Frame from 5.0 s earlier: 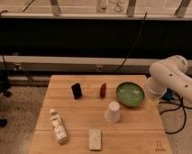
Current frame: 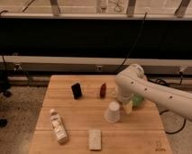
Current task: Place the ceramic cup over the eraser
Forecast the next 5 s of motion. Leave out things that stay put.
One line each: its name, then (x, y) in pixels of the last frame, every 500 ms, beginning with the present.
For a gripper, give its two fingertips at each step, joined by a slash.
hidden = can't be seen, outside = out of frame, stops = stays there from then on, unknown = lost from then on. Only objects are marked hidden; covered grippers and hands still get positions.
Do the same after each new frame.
robot's right gripper: (127, 112)/(111, 97) (125, 112)/(108, 98) (124, 112)/(107, 99) (123, 113)/(106, 100) (123, 113)/(106, 101) (123, 114)/(105, 102) (122, 116)/(105, 103) (117, 113)/(108, 107) (113, 111)/(112, 110) (114, 111)/(113, 110) (113, 108)/(112, 107)

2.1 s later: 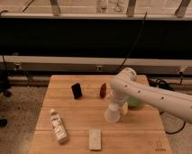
white cup: (113, 112) (113, 113) (113, 113) (113, 113) (113, 113) (112, 113) (112, 112) (109, 109) (107, 106) (105, 104) (103, 101)
robot's right gripper: (123, 113)/(106, 101) (123, 115)/(105, 102) (122, 116)/(105, 104) (116, 113)/(109, 108) (113, 111)/(112, 110) (114, 111)/(113, 110) (113, 107)/(112, 106) (112, 102)/(111, 101) (112, 96)/(110, 95) (109, 93)/(108, 92) (104, 89)/(103, 89)

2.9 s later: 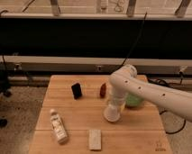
white cup: (112, 113) (110, 110) (108, 107) (105, 104) (103, 101) (101, 98) (99, 96) (96, 93) (94, 90) (92, 87) (89, 84)
robot's right gripper: (113, 108)/(112, 107) (113, 103)/(112, 102) (112, 96)/(111, 96) (110, 93)/(108, 92) (105, 90)/(103, 89) (101, 87)/(100, 87) (99, 85)/(97, 85) (96, 84)/(95, 83) (94, 83)/(93, 82) (92, 82)/(91, 81) (90, 81)/(88, 80)

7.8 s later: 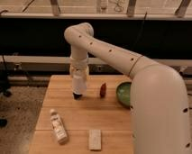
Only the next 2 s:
white cup: (79, 83) (79, 81) (76, 80) (75, 83) (75, 87)
robot's right gripper: (79, 80)/(78, 79) (78, 79)/(76, 78) (76, 78)/(75, 78) (74, 79)/(73, 79) (74, 83)/(73, 83)

